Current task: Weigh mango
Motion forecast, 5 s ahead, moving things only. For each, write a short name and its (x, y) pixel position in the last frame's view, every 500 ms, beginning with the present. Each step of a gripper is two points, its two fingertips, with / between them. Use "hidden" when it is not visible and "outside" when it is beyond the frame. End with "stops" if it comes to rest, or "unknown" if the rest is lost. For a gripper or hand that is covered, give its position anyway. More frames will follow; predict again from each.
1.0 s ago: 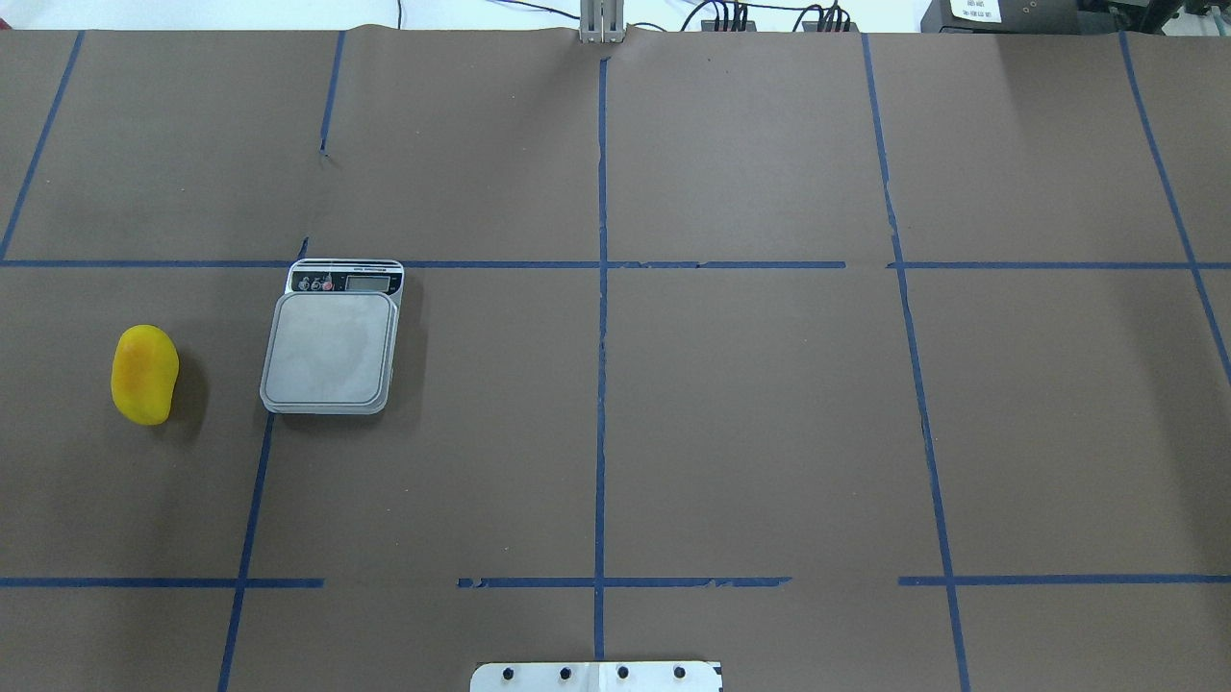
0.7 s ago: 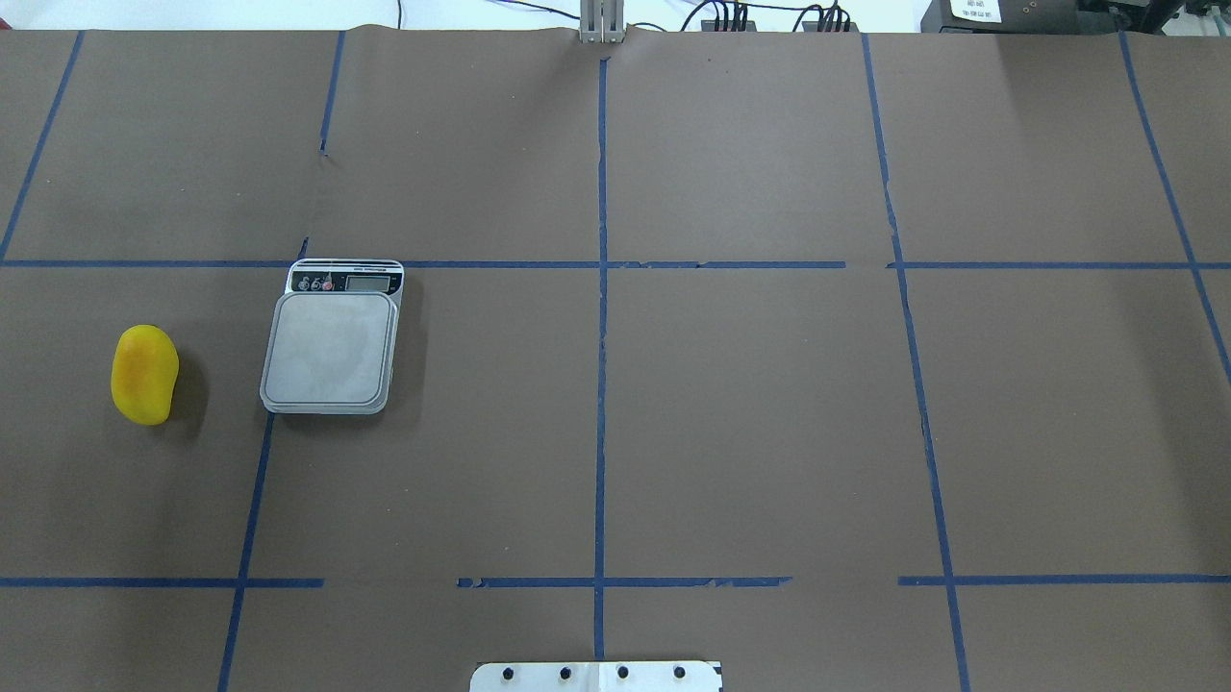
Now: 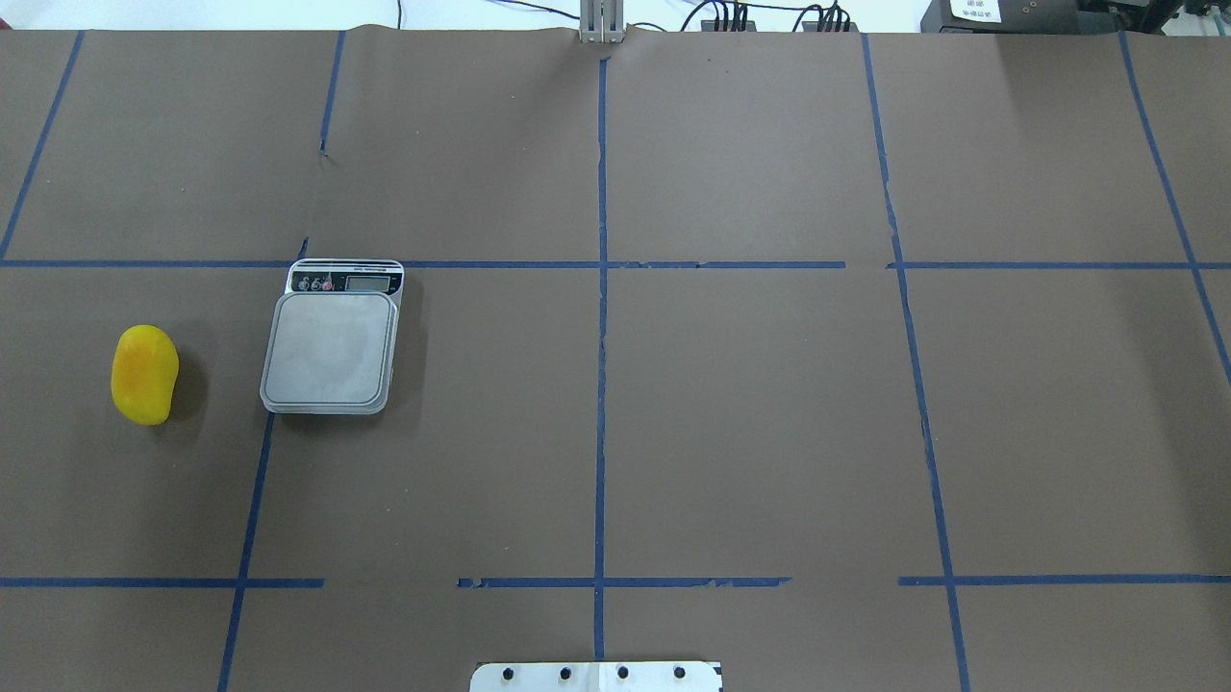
yellow mango: (144, 375) (144, 375) (144, 375) (144, 375) (137, 377) (120, 383) (118, 364) (198, 305) (271, 304) (292, 325) (294, 327)
robot's left gripper: outside outside/(63, 265) (84, 325)/(157, 317) (107, 358)/(179, 352) (112, 376)/(181, 373) (101, 388)/(149, 388) (85, 372)/(134, 371) (178, 303)/(227, 300) (257, 312)/(304, 310) (269, 330)/(319, 328) (246, 309)/(319, 307)

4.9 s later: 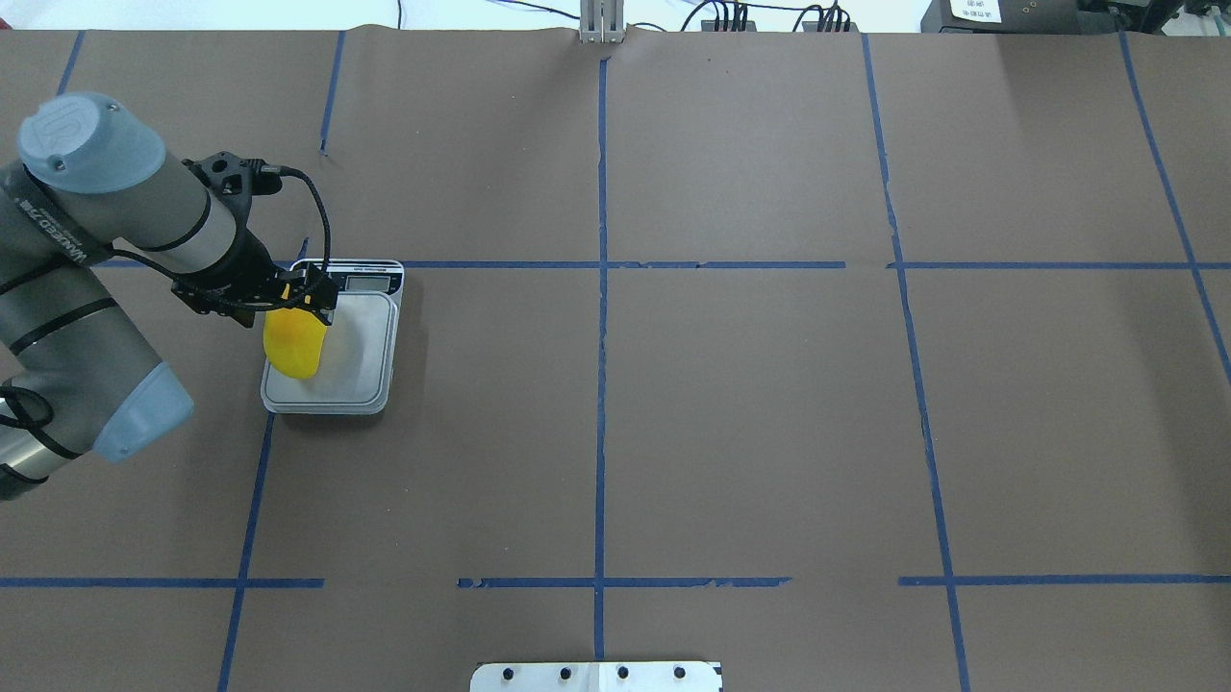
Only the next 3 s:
robot's left gripper: (251, 318)/(323, 317) (135, 217)/(215, 221) outside outside outside stops

